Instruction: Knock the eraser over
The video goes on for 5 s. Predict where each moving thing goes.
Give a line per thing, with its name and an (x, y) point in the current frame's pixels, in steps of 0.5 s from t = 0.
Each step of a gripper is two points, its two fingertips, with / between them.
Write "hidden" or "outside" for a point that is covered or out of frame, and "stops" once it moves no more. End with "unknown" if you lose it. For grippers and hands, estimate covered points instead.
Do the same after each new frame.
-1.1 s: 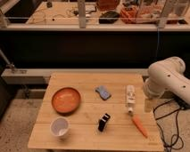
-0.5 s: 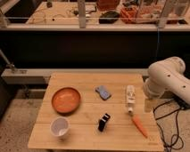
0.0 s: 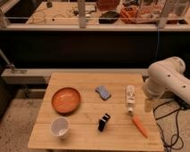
robot's right gripper: (147, 110)/(141, 89) (147, 110)/(141, 89) (143, 111)/(136, 90) (140, 113)/(132, 92) (136, 115)/(127, 94) (134, 116)/(123, 95) (131, 118)/(119, 97) (128, 121)/(115, 100) (125, 123)/(112, 103) (122, 125)/(110, 107) (119, 127)/(109, 112)

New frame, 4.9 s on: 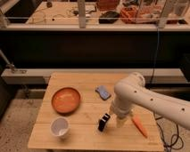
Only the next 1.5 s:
robot's right gripper: (119, 126)/(109, 111) (113, 124)/(110, 119) (110, 122)/(109, 120) (108, 122)/(107, 120)

